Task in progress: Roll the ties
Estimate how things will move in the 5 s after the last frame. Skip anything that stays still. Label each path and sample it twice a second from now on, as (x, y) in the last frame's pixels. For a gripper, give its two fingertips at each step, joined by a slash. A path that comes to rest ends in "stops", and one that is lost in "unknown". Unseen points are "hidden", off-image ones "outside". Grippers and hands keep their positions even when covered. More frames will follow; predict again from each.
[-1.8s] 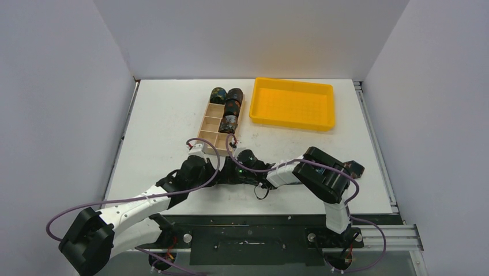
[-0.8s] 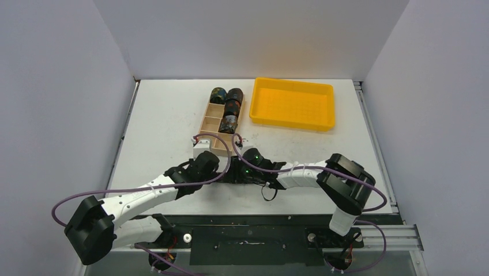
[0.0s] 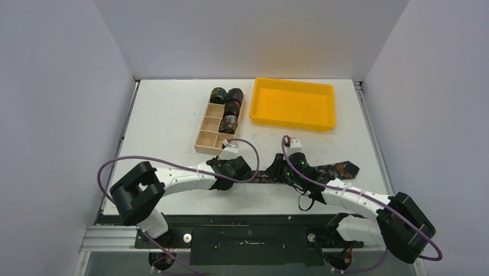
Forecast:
robot's left gripper: (215, 175)/(217, 175) (227, 172)/(229, 172) (228, 174)/(237, 178) (223, 167)/(242, 170) (194, 178)/(211, 169) (201, 178)/(216, 169) (212, 177)/(224, 170) (213, 176)/(224, 169) (212, 177)/(224, 170) (216, 176)/(226, 170) (222, 172)/(231, 168)
robot's right gripper: (266, 170)/(271, 170) (268, 176)/(273, 175) (268, 176)/(272, 175) (263, 174)/(270, 173) (232, 171)/(243, 169) (232, 172)/(240, 171) (235, 172)/(241, 171) (234, 169)/(242, 167) (234, 177)/(240, 175) (238, 175)/(243, 174) (241, 173)/(245, 173)

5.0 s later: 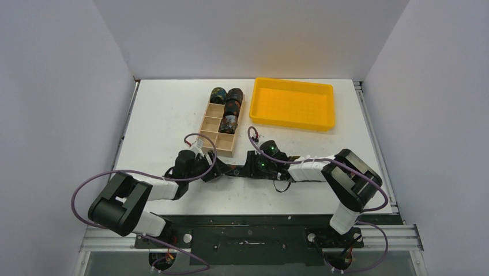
dark floral tie: (289, 172) (289, 172) (288, 172) (287, 172) (286, 174) (286, 175) (278, 177) (265, 178) stops
robot's left gripper: (222, 172)/(231, 168) (226, 170)/(234, 167) (231, 172)/(234, 171) (231, 175)/(232, 174) (229, 180)/(231, 179) (226, 181)/(228, 179) (209, 179)/(212, 178) (192, 178)/(195, 177) (196, 176)/(199, 177) (208, 174)/(211, 175) (214, 176)/(225, 179)
robot's right gripper: (241, 173)/(245, 173) (242, 174)/(245, 173) (242, 174)/(245, 173) (245, 170)/(251, 169) (252, 171)/(257, 170) (253, 179)/(257, 178) (258, 176)/(266, 175) (268, 180)/(276, 179) (273, 180)/(281, 179) (275, 180)/(283, 180) (277, 179)/(285, 178)

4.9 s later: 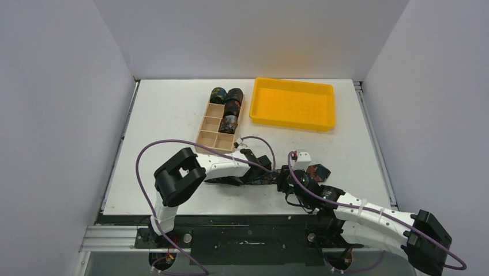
robot's left gripper: (214, 176)/(224, 179) (210, 171)/(232, 175) (195, 165)/(216, 159) (193, 170)/(208, 161) (194, 180)/(207, 169) (195, 180)/(208, 169) (198, 181)/(211, 171) (206, 178)/(216, 171) stops
robot's right gripper: (277, 179)/(284, 179) (279, 179)/(287, 178) (272, 170)/(288, 169) (243, 172)/(254, 170) (220, 171)/(230, 168) (221, 174)/(232, 171) (226, 174)/(237, 171) (228, 172)/(238, 170) (230, 173)/(241, 170) (225, 170)/(238, 166) (229, 175)/(240, 172)

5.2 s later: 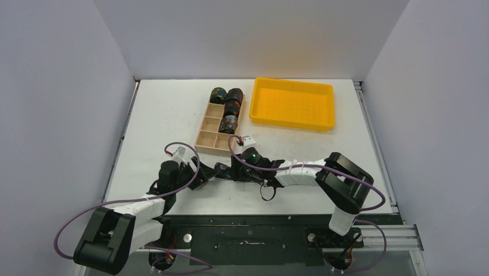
dark floral tie: (268, 177) (269, 176) (269, 176) (268, 175) (264, 173) (261, 172) stops
robot's left gripper: (208, 177)/(217, 171) (218, 174)/(227, 168) (219, 172)/(224, 169) (221, 171)/(223, 171) (211, 167)/(213, 167) (202, 169)/(205, 169) (214, 171)/(217, 171) (214, 173)/(234, 177) (200, 169)/(223, 165) (190, 174)/(205, 163) (193, 177)/(207, 166)
robot's right gripper: (231, 173)/(241, 170) (232, 172)/(242, 169) (233, 172)/(242, 169) (235, 174)/(247, 171) (259, 175)/(272, 173) (267, 177)/(281, 175) (271, 177)/(286, 176) (273, 177)/(288, 176) (262, 175)/(276, 172) (223, 170)/(235, 165) (219, 172)/(231, 167)

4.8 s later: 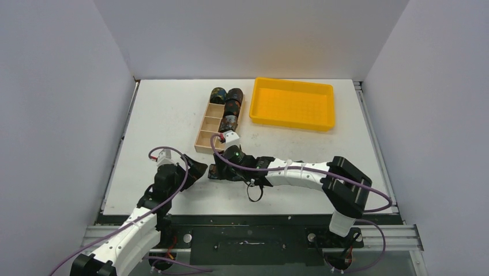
robot's left gripper: (192, 176)/(206, 165) (196, 176)/(210, 166) (198, 175)/(213, 165) (203, 158)/(220, 158) (207, 160)/(220, 159) (210, 164)/(222, 162) (212, 164)/(223, 162) (217, 164)/(224, 162) (220, 164)/(222, 164) (217, 170)/(219, 170) (204, 172)/(207, 172)
robot's right gripper: (217, 170)/(228, 165) (224, 168)/(235, 164) (229, 168)/(239, 165) (229, 167)/(240, 165) (228, 161)/(239, 160) (230, 166)/(236, 165) (232, 165)/(237, 164) (232, 164)/(237, 164) (235, 167)/(242, 166) (259, 168)/(267, 168) (264, 167)/(271, 167)

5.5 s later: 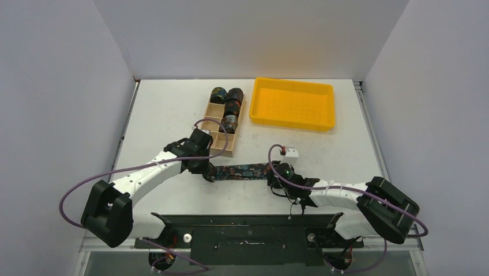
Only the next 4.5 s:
dark floral tie: (251, 172) (251, 175) (251, 177) (251, 176) (252, 175) (254, 175) (257, 176) (261, 177) (263, 176) (264, 173)
robot's left gripper: (204, 172)/(207, 172) (206, 174)/(209, 174) (201, 171)/(204, 171) (201, 161)/(204, 162) (205, 162)/(208, 163) (210, 163)/(219, 165) (214, 165)/(223, 167) (221, 164)/(235, 168) (232, 167)/(247, 171) (237, 166)/(253, 170)
robot's right gripper: (267, 176)/(274, 176) (269, 169)/(276, 169) (278, 181)/(282, 181) (275, 184)/(277, 184) (272, 183)/(275, 184) (268, 184)/(278, 185) (273, 187)/(290, 189) (276, 187)/(293, 189) (276, 186)/(293, 188) (274, 183)/(292, 185)

